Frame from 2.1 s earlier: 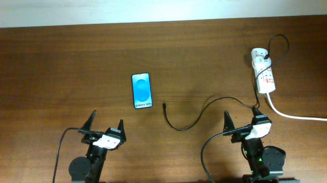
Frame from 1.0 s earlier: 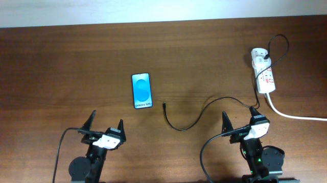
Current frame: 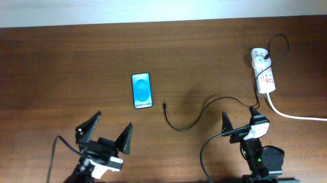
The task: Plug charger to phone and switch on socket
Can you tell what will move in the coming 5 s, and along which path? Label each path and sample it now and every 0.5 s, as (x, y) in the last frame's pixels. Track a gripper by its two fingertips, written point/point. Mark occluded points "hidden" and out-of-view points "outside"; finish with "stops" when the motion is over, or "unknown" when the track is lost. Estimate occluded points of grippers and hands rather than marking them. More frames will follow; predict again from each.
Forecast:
robot's left gripper: (100, 111)/(130, 122) (101, 80)/(132, 105) (113, 65)/(137, 73) (117, 72)/(144, 74) (119, 80)/(144, 76) (124, 86)/(147, 82) (128, 86)/(150, 82) (135, 89)/(157, 86) (129, 89)/(150, 84) (131, 92)/(153, 89) (132, 93)/(153, 89)

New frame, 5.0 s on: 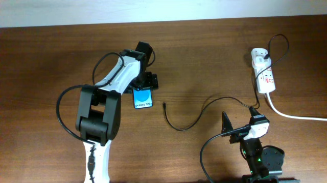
blue-screen Galaxy phone: (142, 90) (142, 90) (141, 91) (141, 91) (141, 91) (141, 90) (141, 89) (141, 88) (141, 88) (140, 87) (142, 83)
robot's left gripper: (132, 93)/(153, 89) (131, 93)/(153, 89) (131, 92)/(152, 89) (132, 92)/(150, 89) (132, 92)/(150, 89) (132, 91)/(150, 88) (132, 89)/(150, 86) (129, 90)/(151, 88) (132, 91)/(150, 89) (133, 91)/(149, 89) (133, 85)/(150, 83)

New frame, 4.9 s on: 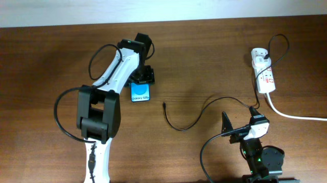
blue-screen Galaxy phone: (140, 83) (152, 79) (154, 70) (163, 65) (164, 61) (149, 52) stops
robot's left gripper: (132, 87)/(149, 85) (145, 82)/(162, 78) (149, 76)/(161, 64) (160, 71)/(168, 56) (163, 68)/(168, 51) (150, 60)/(151, 42) (147, 58)/(148, 40) stops

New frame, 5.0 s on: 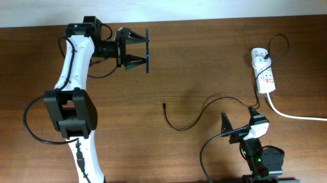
robot's right gripper: (223, 113)/(249, 107) (219, 121)/(237, 105) (215, 120)/(235, 117) (203, 126)/(226, 126) (206, 117)/(234, 121) (205, 116)/(232, 120) (205, 116)/(232, 120) (205, 116)/(232, 120) (205, 116)/(232, 120) (186, 97)/(210, 96) (159, 85)/(188, 72)

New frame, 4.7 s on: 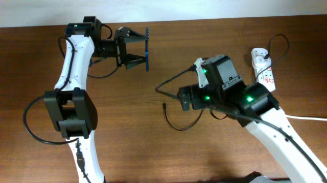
blue-screen Galaxy phone: (147, 50) hidden hidden hidden hidden hidden hidden hidden hidden hidden (155, 50)
robot's right gripper: (179, 95)/(204, 88) (135, 79)/(164, 66) (144, 58)/(167, 56) (139, 61)/(157, 58) (143, 56)/(156, 55) (144, 56)/(153, 55) (144, 56)/(152, 56) (145, 57)/(149, 57) (147, 56)/(148, 56) (154, 53)/(154, 53) (152, 53)/(152, 53)

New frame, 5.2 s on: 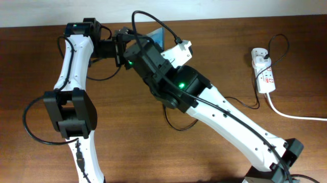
blue-screen Galaxy phone: (154, 49) (159, 59) (154, 58) (151, 56) (150, 55) (148, 52) (141, 50) (126, 48) (112, 46) (106, 45) (106, 45)
robot's left gripper: (148, 57)/(146, 36) (148, 56)/(146, 37) (147, 54)/(146, 40) (147, 50)/(147, 45) (147, 47)/(147, 46) (147, 49)/(147, 48) (146, 41)/(146, 41) (133, 43)/(133, 42) (105, 42)/(106, 42) stops
robot's right gripper: (151, 51)/(152, 51) (155, 59)/(155, 60) (149, 58)/(150, 58) (147, 56)/(147, 57) (146, 55)/(146, 56) (143, 43)/(149, 68) (184, 36)/(205, 57) (188, 76)/(213, 85) (157, 107)/(180, 105) (161, 106)/(176, 104) (162, 109)/(173, 107)

